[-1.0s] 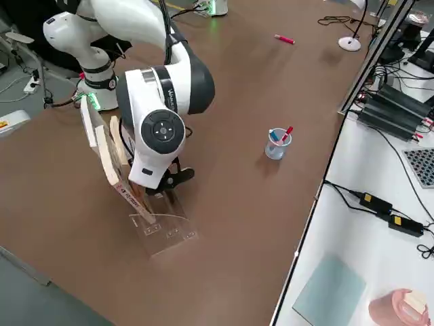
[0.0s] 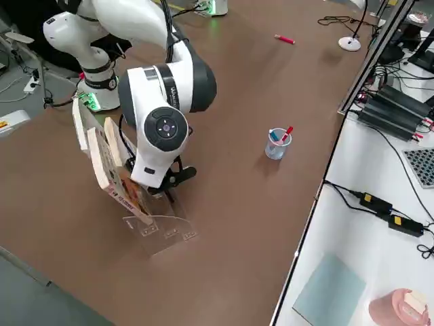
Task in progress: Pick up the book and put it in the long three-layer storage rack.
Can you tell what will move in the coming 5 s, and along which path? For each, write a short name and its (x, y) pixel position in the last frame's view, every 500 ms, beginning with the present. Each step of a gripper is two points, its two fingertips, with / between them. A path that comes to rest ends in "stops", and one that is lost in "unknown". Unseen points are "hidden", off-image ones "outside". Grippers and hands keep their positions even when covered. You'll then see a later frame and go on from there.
black robot gripper: (135, 175)/(131, 167) (139, 171)/(135, 163) (143, 167)/(139, 160) (157, 161)/(153, 153) (177, 152)/(173, 145) (194, 145)/(190, 139) (206, 141)/(201, 135) (219, 126)/(214, 119) (229, 108)/(225, 101) (227, 96)/(222, 90) (224, 84)/(220, 79)

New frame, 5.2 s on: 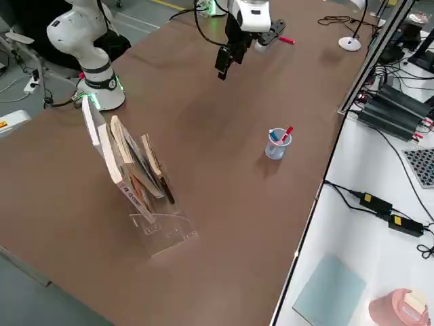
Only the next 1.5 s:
black robot gripper: (223, 79)/(219, 74) (222, 74)/(218, 69) (220, 69)/(216, 65) (219, 64)/(215, 60)

